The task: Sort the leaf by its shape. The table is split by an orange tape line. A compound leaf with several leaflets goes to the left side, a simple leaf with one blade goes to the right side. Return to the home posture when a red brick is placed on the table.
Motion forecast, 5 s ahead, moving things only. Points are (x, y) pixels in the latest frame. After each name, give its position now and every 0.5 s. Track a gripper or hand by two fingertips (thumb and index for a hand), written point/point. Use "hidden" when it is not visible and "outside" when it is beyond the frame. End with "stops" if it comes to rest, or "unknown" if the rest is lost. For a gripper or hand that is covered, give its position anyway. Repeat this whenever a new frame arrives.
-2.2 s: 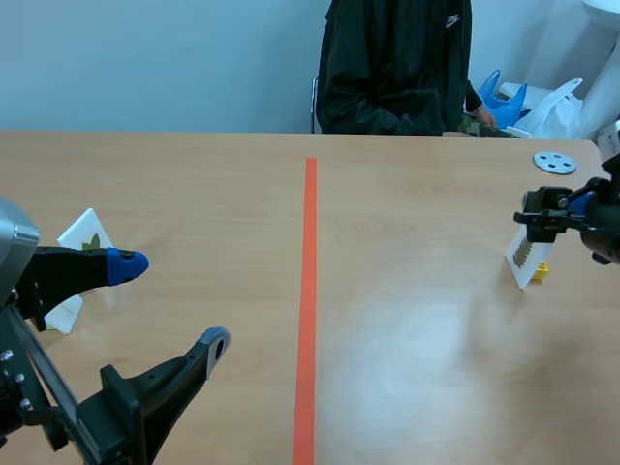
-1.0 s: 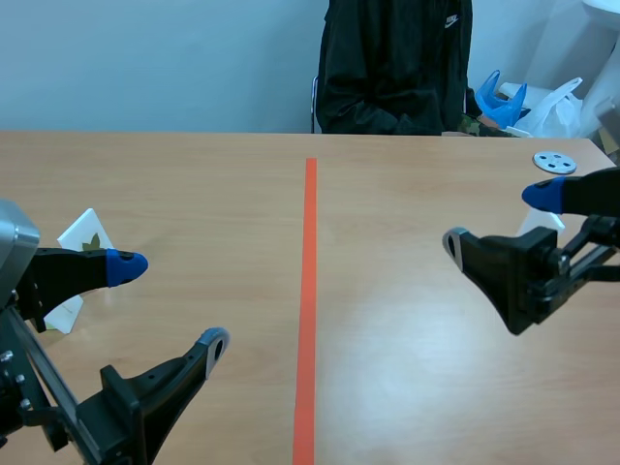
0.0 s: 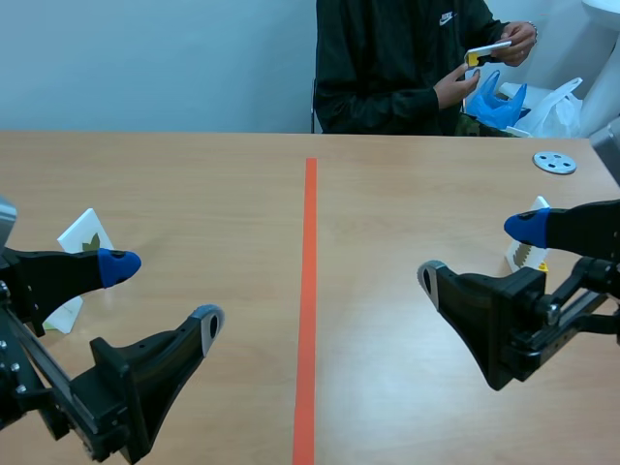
white ginkgo leaf card on yellow brick: (486, 51) (462, 55) (378, 129) (303, 301) (305, 332) stops
hand on the left: (466, 65)/(479, 72) (443, 61)/(459, 69) (372, 125)/(371, 142) (327, 283)/(274, 294) (356, 269)/(298, 288) outside outside outside (412, 0)/(427, 0) (430, 52)/(444, 55) (455, 128)/(468, 134)
hand on the right: (502, 38)/(492, 53) (494, 36)/(485, 45) (492, 138)/(505, 144) (497, 139)/(508, 145) (498, 139)/(509, 145) outside outside outside outside outside (449, 129)/(452, 137)
robot's left gripper: (132, 264)/(205, 305) (132, 265)/(205, 306) (132, 266)/(205, 307) (132, 266)/(206, 307) (134, 272)/(207, 321) (137, 278)/(208, 336) (156, 297)/(215, 341) (219, 302)/(269, 361) (238, 296)/(281, 356) (273, 305)/(317, 367) (287, 322)/(299, 339)
robot's right gripper: (427, 277)/(504, 233) (415, 292)/(493, 246) (411, 295)/(490, 249) (416, 294)/(496, 249) (416, 294)/(496, 249) (416, 294)/(496, 249) (416, 294)/(496, 249) (418, 298)/(498, 251) (420, 300)/(500, 251) stops

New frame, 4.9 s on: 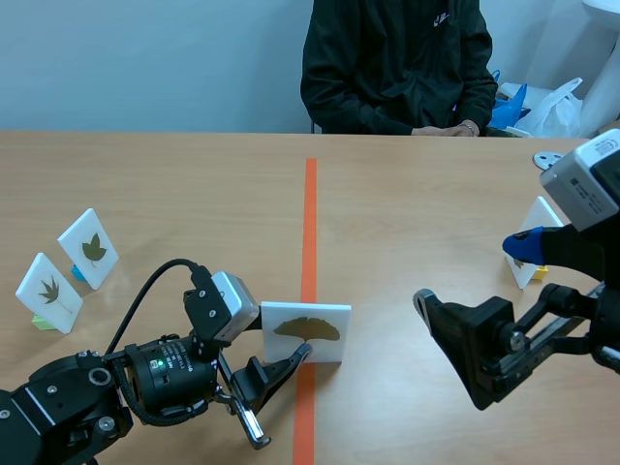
white ginkgo leaf card on yellow brick: (305, 332) (298, 327) (213, 298) (142, 304) (80, 328) (43, 354) (23, 356) stops
hand on the right: (449, 129)/(452, 137) (449, 129)/(452, 137) (449, 129)/(452, 137) (449, 129)/(452, 137) (449, 129)/(452, 137) (456, 126)/(461, 136) (471, 119)/(481, 133) (511, 93)/(522, 98) outside outside (485, 106)/(492, 109)
robot's left gripper: (285, 319)/(301, 342) (291, 330)/(291, 331) (219, 282)/(219, 282) (126, 288)/(126, 288) (75, 333)/(75, 333) (39, 342)/(39, 342) (17, 356)/(17, 356) outside/(36, 355) outside/(16, 305) (16, 176)/(70, 197) (166, 214)/(213, 262)
robot's right gripper: (422, 302)/(503, 252) (422, 302)/(503, 252) (422, 303)/(503, 252) (422, 302)/(503, 252) (422, 286)/(503, 236) stops

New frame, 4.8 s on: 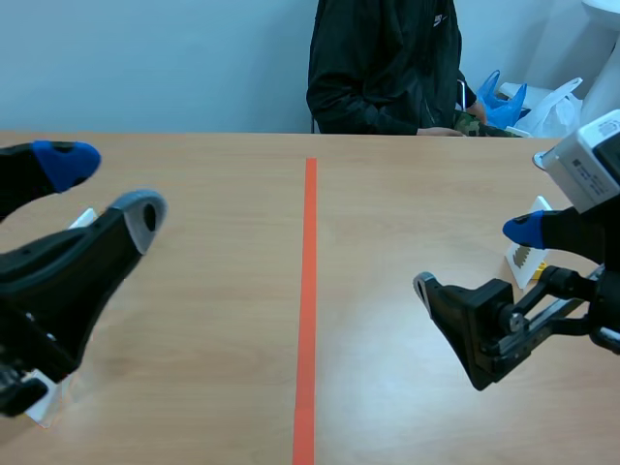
white lobed leaf card on pink brick: hidden (494, 95) (492, 31) (453, 49) (398, 80) (330, 199) (310, 322) (308, 326) stops
hand on the left: (455, 131)/(466, 136) (454, 130)/(464, 135) (465, 64)/(480, 71) (438, 61)/(454, 65) (389, 89)/(397, 106) (320, 194)/(309, 215) (325, 295)/(276, 318) (424, 154)/(411, 181) outside outside outside
hand on the right: (479, 120)/(486, 124) (493, 89)/(499, 91) (500, 21)/(514, 18) (472, 37)/(463, 51) (490, 135)/(511, 141) (490, 137)/(513, 143) (490, 138)/(514, 144) (492, 138)/(514, 144) outside outside outside
robot's left gripper: (84, 157)/(138, 192) (178, 244)/(226, 290) (161, 240)/(216, 269) (160, 235)/(214, 261) (162, 273)/(210, 298) (165, 275)/(213, 300) (156, 269)/(232, 311) stops
robot's right gripper: (422, 286)/(503, 236) (425, 293)/(505, 241) (423, 289)/(502, 240) (422, 290)/(501, 242) (432, 298)/(507, 244) (432, 297)/(507, 243) (432, 297)/(507, 243) (432, 297)/(507, 243) (431, 300)/(505, 245) (374, 329)/(435, 268) (309, 343)/(362, 281)

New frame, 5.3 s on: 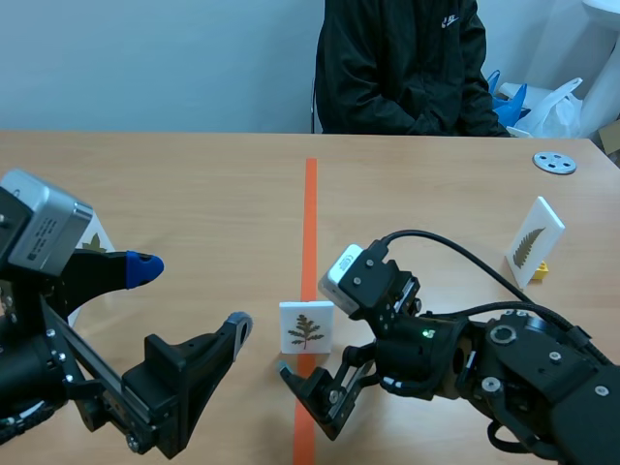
white lobed leaf card on pink brick: (307, 327) (306, 327) (320, 295) (333, 262) (445, 246) (534, 240) (537, 269) (541, 280) (542, 284) (544, 289) (544, 292)
hand on the right: outside outside outside outside outside outside outside (512, 93)/(522, 97) outside outside (492, 71)/(516, 77)
robot's right gripper: (282, 370)/(331, 304) (281, 361)/(306, 323) (294, 343)/(296, 339) (326, 268)/(330, 264) (477, 246)/(482, 245) (527, 244)/(531, 244) (529, 264)/(533, 264) (536, 275)/(541, 275) (541, 284)/(545, 284) (538, 284)/(548, 285) (527, 255)/(560, 254)

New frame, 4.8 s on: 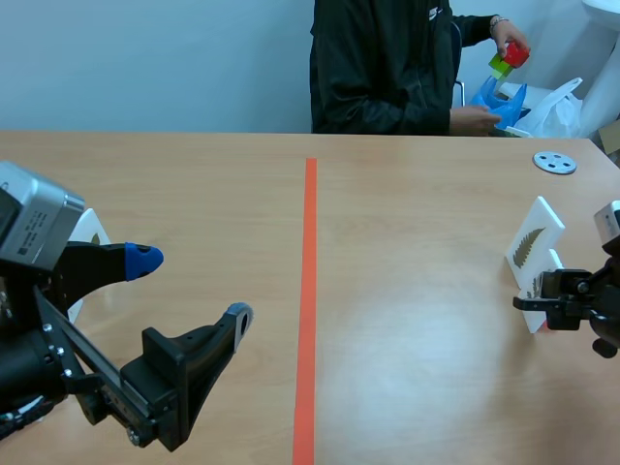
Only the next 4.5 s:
red and green brick flower: (509, 60) (485, 103) (486, 103) (432, 94) (392, 89) (339, 198) (311, 295) (311, 311) stops
hand on the left: (487, 108)/(501, 118) (484, 91)/(497, 99) (485, 91)/(499, 99) (426, 77)/(429, 92) (382, 65)/(377, 85) (360, 182)/(312, 175) (353, 289)/(279, 267) (363, 263)/(309, 252) (379, 189)/(354, 192) (395, 115)/(399, 132)
hand on the right: (503, 54)/(527, 53) (477, 91)/(500, 105) (478, 92)/(502, 105) (484, 121)/(501, 129) (489, 139)/(501, 145) outside outside outside outside outside
robot's right gripper: (541, 279)/(558, 280) (527, 216)/(589, 212) (512, 234)/(586, 214) (462, 247)/(527, 201) (427, 268)/(486, 217) (436, 263)/(500, 220) (436, 261)/(502, 220) stops

